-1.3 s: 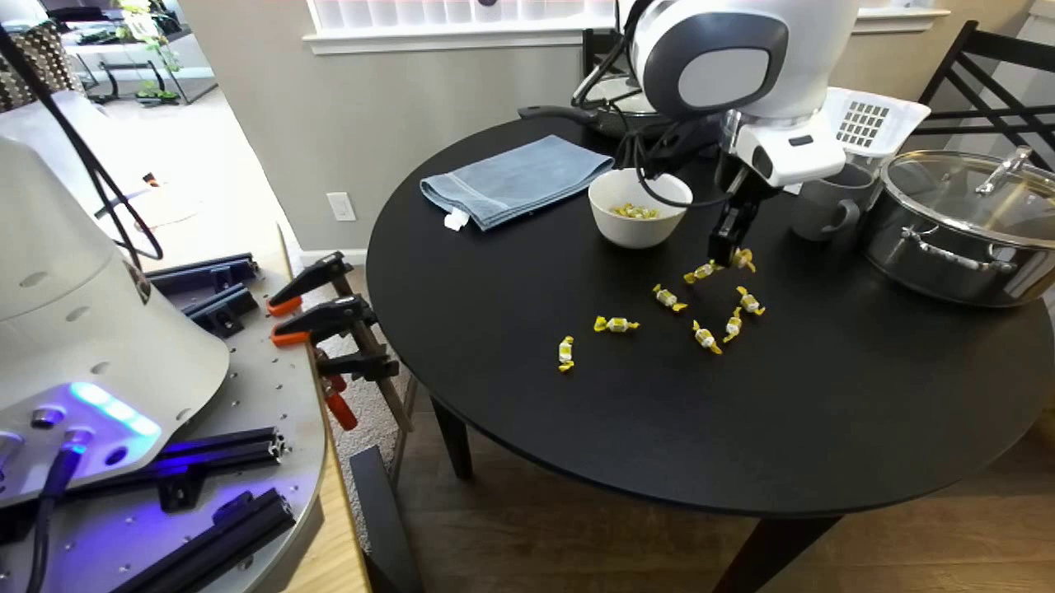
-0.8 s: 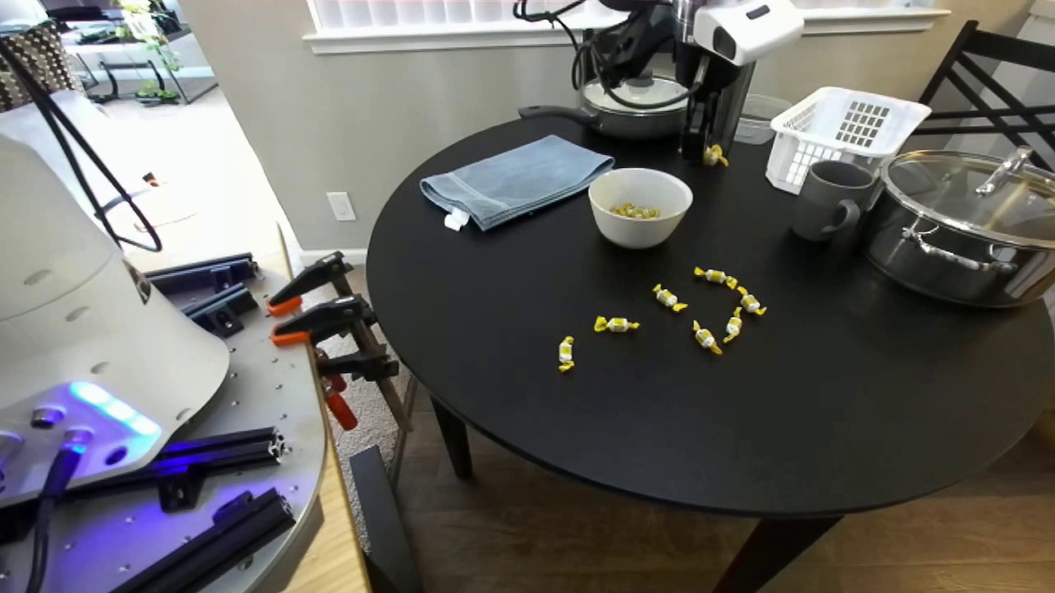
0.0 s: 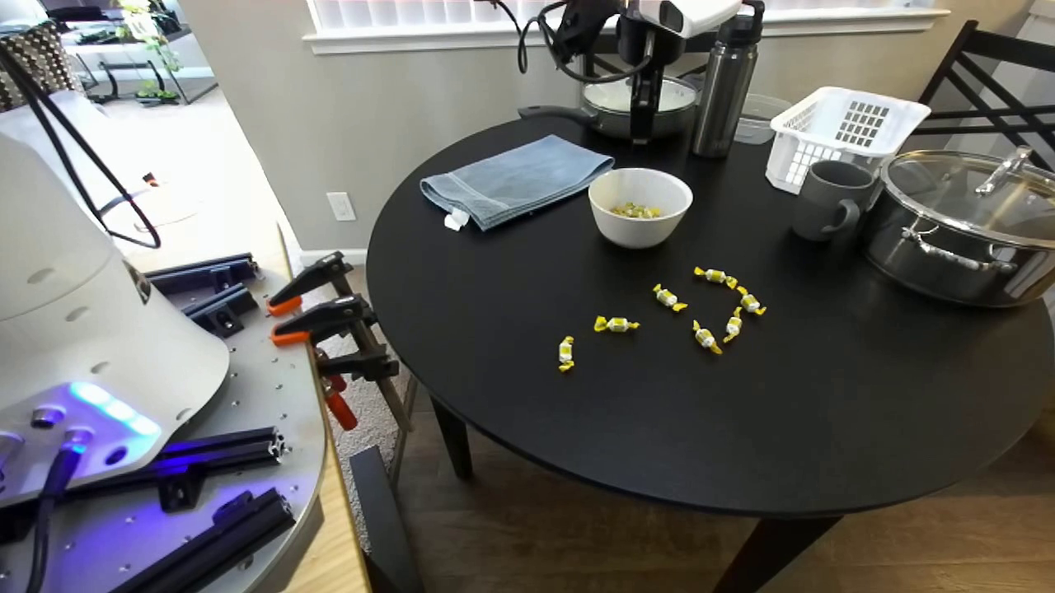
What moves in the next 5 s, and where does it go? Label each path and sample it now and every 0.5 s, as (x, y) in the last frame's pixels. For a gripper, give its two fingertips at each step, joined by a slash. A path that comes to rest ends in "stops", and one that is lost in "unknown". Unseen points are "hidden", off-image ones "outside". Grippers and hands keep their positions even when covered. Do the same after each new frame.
yellow wrapped candy: (705, 338) (705, 338) (705, 338) (705, 338) (705, 338) (705, 338) (705, 337) (703, 333) (709, 278) (691, 198) (661, 173)
gripper: (640, 154)/(644, 128) (669, 171)/(678, 129) (679, 238)/(696, 193) (660, 318)/(686, 274) (665, 354)/(695, 314) (691, 368)/(721, 331) (708, 360)/(723, 340) (714, 350)/(719, 343) (725, 293)/(730, 286) (701, 204)/(704, 197) (675, 169)/(678, 157)

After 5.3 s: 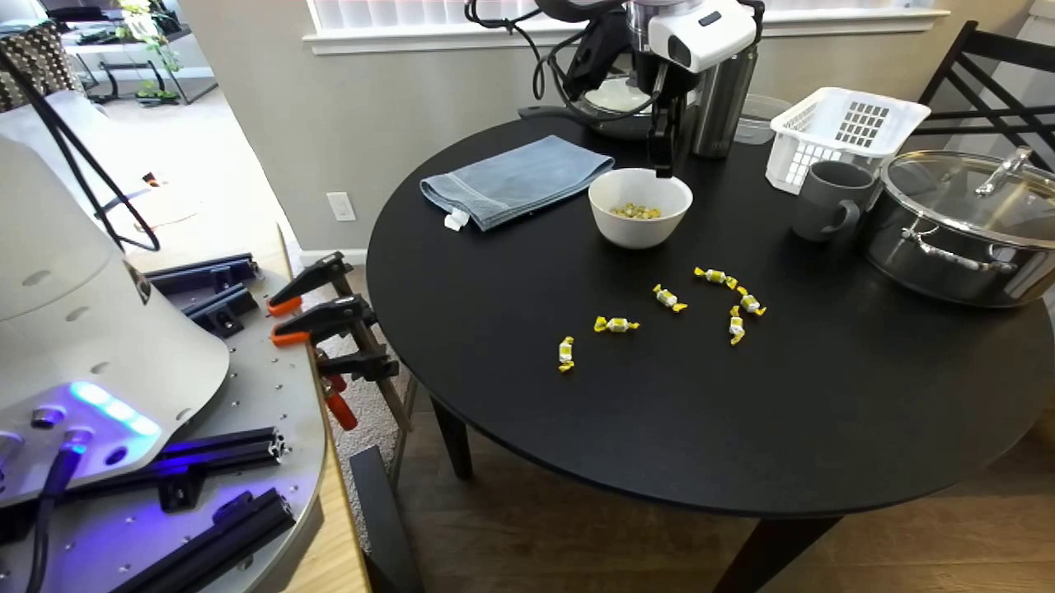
yellow wrapped candy: (668, 298) (668, 298) (668, 298) (668, 298) (668, 298) (668, 297) (671, 291) (686, 265) (708, 197) (667, 205) (636, 211)
gripper: (665, 176)/(671, 149) (669, 214)/(682, 169) (641, 264)/(659, 222) (630, 307)/(652, 268) (648, 318)/(672, 283) (664, 317)/(680, 294) (679, 304)/(684, 298) (702, 275)/(702, 274) (732, 194)/(732, 194) (683, 157)/(683, 155) (656, 156)/(662, 135)

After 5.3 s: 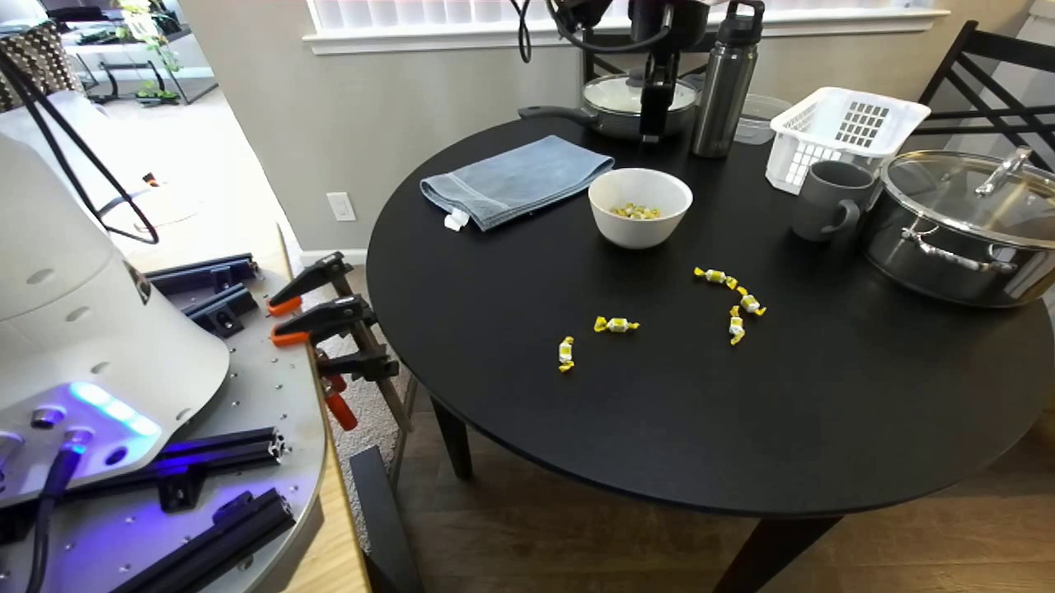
yellow wrapped candy: (617, 324) (617, 324) (617, 324) (617, 324) (617, 324) (620, 315) (652, 256) (656, 193) (631, 209) stops
gripper: (649, 156)/(656, 123) (611, 214)/(625, 174) (599, 288)/(617, 246) (598, 336)/(614, 295) (613, 340)/(624, 308) (621, 326)/(624, 315) (664, 266)/(666, 259) (656, 172)/(657, 165) (653, 172)/(654, 148) (651, 191)/(655, 147) (589, 259)/(604, 215)

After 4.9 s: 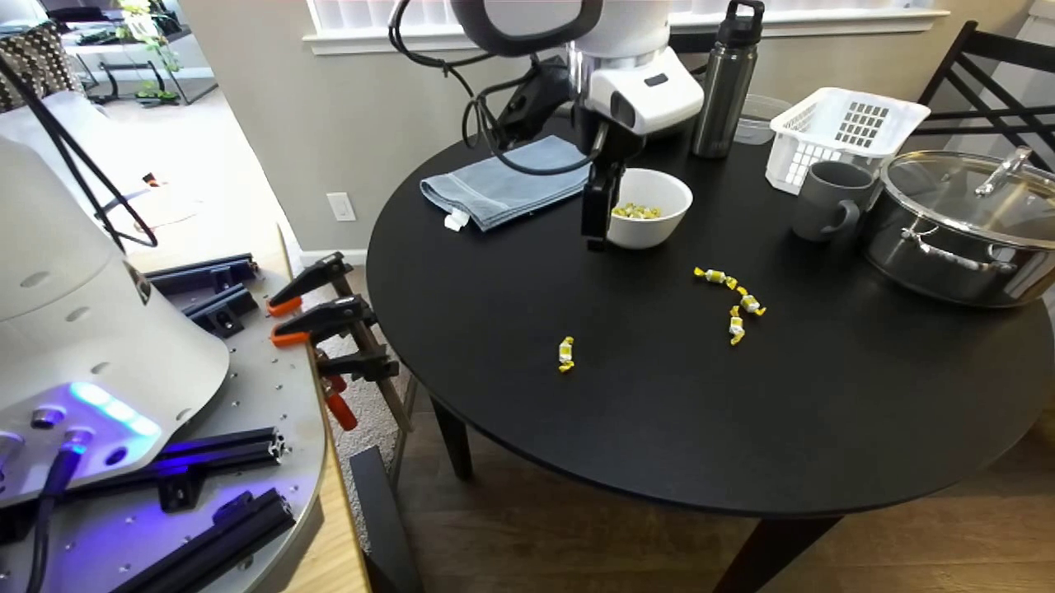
yellow wrapped candy: (565, 352) (565, 352) (565, 352) (563, 350) (558, 345) (555, 339) (577, 313) (640, 216) (652, 172) (653, 210) (653, 211)
gripper: (598, 248)/(611, 204) (561, 317)/(583, 273) (559, 357)/(584, 311) (549, 381)/(576, 337) (564, 372)/(577, 348) (574, 351)/(576, 346) (597, 324)/(599, 319) (659, 227)/(660, 222) (675, 152)/(676, 147) (671, 154)/(677, 132) (699, 193)/(711, 147)

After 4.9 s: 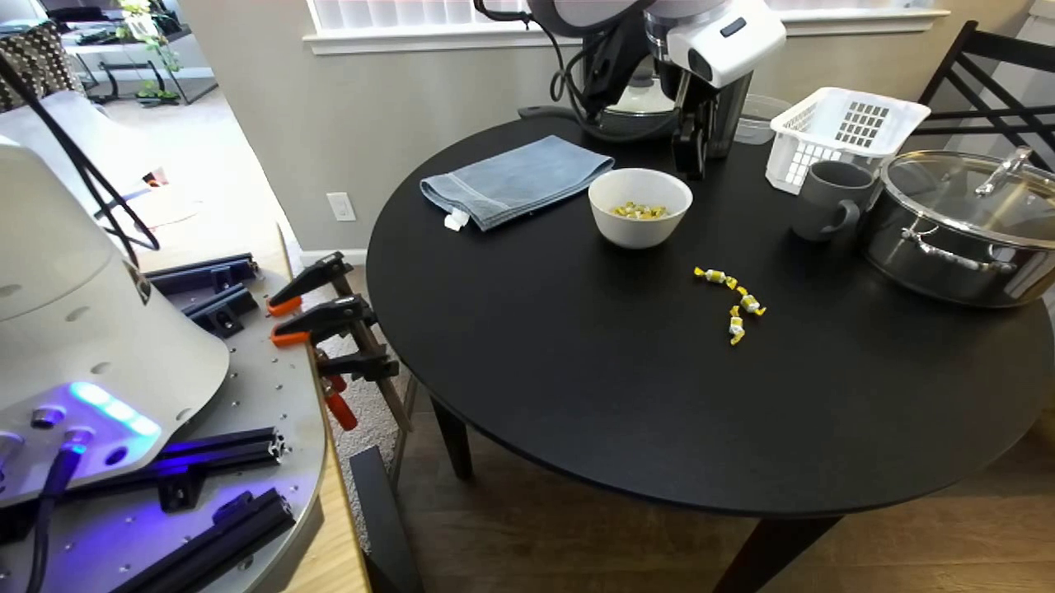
yellow wrapped candy: (714, 277) (714, 277) (714, 277) (714, 278) (715, 281) (715, 283) (715, 283) (715, 283) (716, 285) (726, 272) (752, 227)
gripper: (695, 177)/(706, 136) (688, 243)/(703, 196) (689, 267)/(705, 229) (701, 293)/(717, 259) (712, 292)/(719, 274) (717, 281)/(718, 281) (716, 286)/(721, 274) (713, 293)/(724, 264) (709, 299)/(715, 283) (720, 287)/(722, 281) (747, 234)/(749, 227)

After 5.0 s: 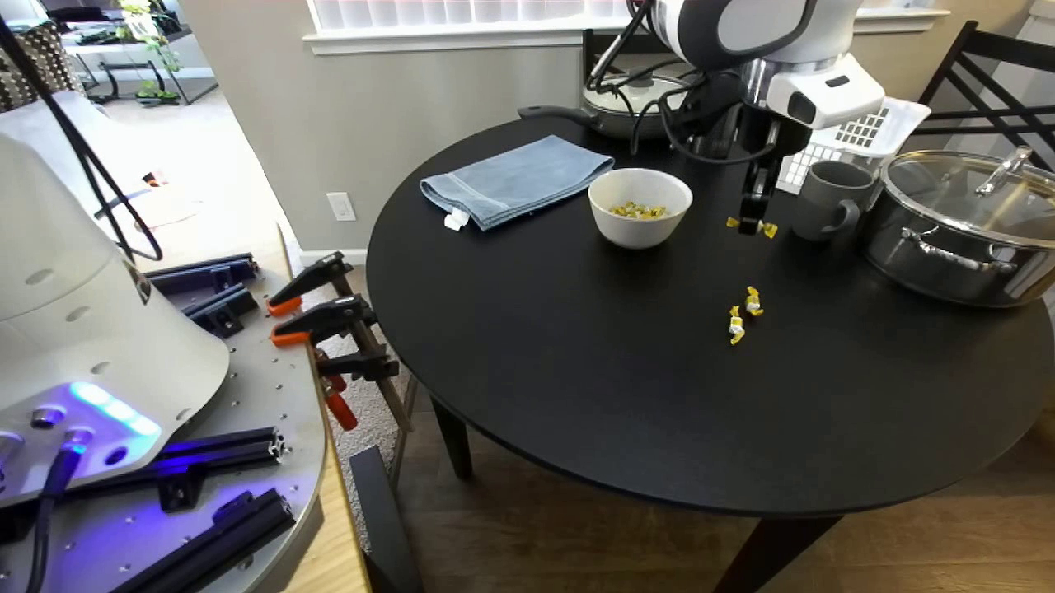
yellow wrapped candy: (752, 227) (712, 222) (672, 216) (635, 211) stops
gripper: (747, 234)/(749, 227) (706, 181)/(707, 175) (630, 157)/(630, 149) (647, 171)/(643, 144) (694, 199)/(690, 160) (697, 286)/(705, 245) (698, 329)/(726, 293) (692, 344)/(730, 316) (701, 345)/(746, 320) (708, 350)/(752, 328) (718, 340)/(758, 318)

